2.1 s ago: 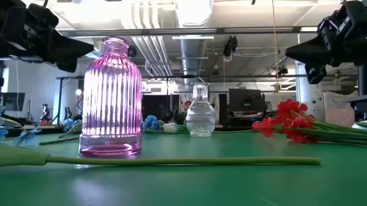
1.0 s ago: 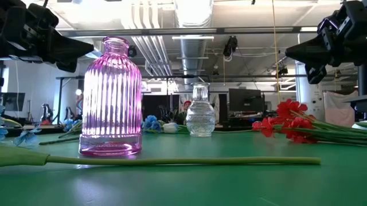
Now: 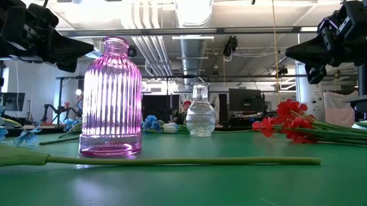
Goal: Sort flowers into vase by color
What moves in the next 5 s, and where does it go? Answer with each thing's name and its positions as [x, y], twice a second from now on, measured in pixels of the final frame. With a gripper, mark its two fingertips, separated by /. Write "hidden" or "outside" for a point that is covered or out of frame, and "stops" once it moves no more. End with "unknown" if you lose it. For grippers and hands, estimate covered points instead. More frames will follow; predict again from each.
red flower bunch: [317, 126] [317, 126] [317, 126] [317, 126] [317, 126] [317, 126] [317, 126] [317, 126] [317, 126] [317, 126] [310, 118]
robot's left gripper: [91, 47]/[91, 47] [91, 47]/[91, 47] [91, 47]/[91, 47] [91, 47]/[91, 47] [89, 6]/[89, 6] [109, 14]/[109, 14] [118, 34]/[118, 34] [122, 40]/[122, 40] [125, 39]/[125, 39] [129, 45]/[129, 45] [129, 45]/[129, 45]
robot's right gripper: [288, 59]/[287, 59] [288, 58]/[287, 59] [288, 58]/[287, 59] [287, 58]/[286, 59] [283, 25]/[282, 26] [274, 41]/[274, 42] [264, 33]/[265, 35] [296, 64]/[304, 71] [331, 97]/[345, 101] [326, 130]/[339, 129] [327, 132]/[330, 132]

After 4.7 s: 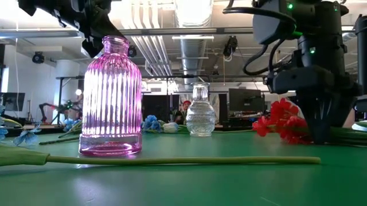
red flower bunch: [315, 126] [307, 112] [248, 22] [225, 4] [216, 4] [217, 7] [217, 12] [213, 23] [211, 36] [211, 47] [209, 64]
robot's left gripper: [129, 45]/[129, 45] [130, 44]/[130, 44] [137, 45]/[137, 45] [141, 50]/[141, 50] [127, 50]/[127, 50] [123, 55]/[123, 55] [120, 58]/[120, 58] [119, 59]/[119, 59] [118, 60]/[118, 60] [115, 67]/[115, 67] [113, 73]/[113, 73]
robot's right gripper: [328, 136]/[339, 135] [314, 110]/[315, 110] [237, 12]/[237, 14] outside outside outside [220, 2]/[220, 3] [212, 14]/[213, 15] [210, 24]/[210, 25] [208, 29]/[211, 34] [208, 38]/[212, 45]

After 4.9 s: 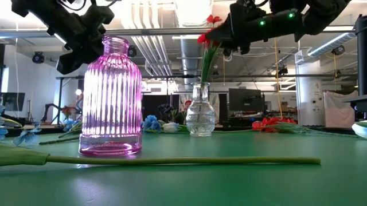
robot's left gripper: [115, 71]/[115, 71] [107, 79]/[107, 79] [95, 88]/[95, 88] [89, 91]/[89, 91] [79, 96]/[84, 95] [69, 107]/[84, 107] [66, 114]/[81, 114] [80, 111]/[93, 110] [71, 119]/[83, 122] [66, 123]/[78, 127] [65, 132]/[76, 134]
robot's right gripper: [208, 37]/[212, 44] [210, 40]/[216, 48] [215, 44]/[221, 53] [215, 45]/[221, 53] [215, 44]/[221, 54] [215, 45]/[222, 55] stops

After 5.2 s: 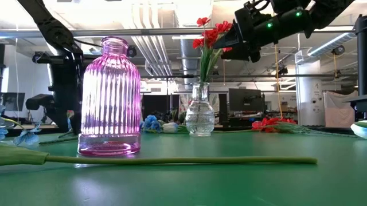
blue flower bunch: [80, 127] [77, 127] [78, 121] [87, 107] [103, 66] [118, 15] [118, 3] hidden [137, 2] [120, 5] [124, 5]
robot's left gripper: [66, 133]/[74, 134] [63, 133]/[63, 133] [65, 128]/[65, 128] [70, 110]/[70, 110] [97, 78]/[97, 78] [127, 8]/[127, 8] outside outside outside outside outside
robot's right gripper: [215, 46]/[222, 57] [215, 46]/[222, 57] [215, 47]/[222, 57] [215, 47]/[222, 57] [215, 46]/[222, 57] [215, 46]/[222, 57] [221, 27]/[227, 41] [234, 15]/[238, 36] [242, 21]/[247, 42] stops

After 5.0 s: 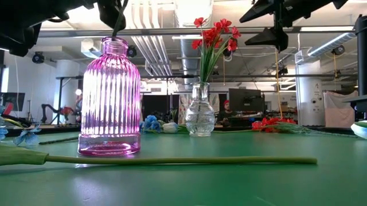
blue flower bunch: [124, 5] [135, 6] [136, 7] [143, 8] [149, 8] [139, 12] [126, 28] [123, 33] stops
robot's left gripper: outside outside outside [149, 2]/outside [148, 3]/outside outside [112, 1]/outside [106, 17]/[104, 10] [111, 27]/[111, 21] [115, 24]/[117, 19] [120, 7]/[122, 2]
robot's right gripper: [242, 21]/[246, 42] [242, 21]/[246, 42] [242, 22]/[246, 42] [242, 21]/[246, 42] [242, 21]/[246, 42] [242, 21]/[246, 42] [242, 21]/[247, 43] [264, 57]/[279, 74] [295, 89]/[316, 98] [335, 89]/[359, 96] outside

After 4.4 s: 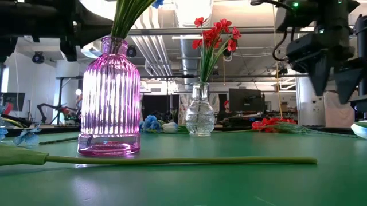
pale blue tulip: [362, 129] [361, 129] [361, 129] [361, 129] [333, 74] [305, 19] hidden hidden [173, 12] [162, 13] [142, 11]
robot's left gripper: [114, 28]/[115, 23] [120, 8]/[122, 3] outside outside outside outside outside outside outside outside outside
robot's right gripper: [324, 89]/[348, 97] outside outside outside outside [283, 2]/[283, 3] outside outside outside outside outside

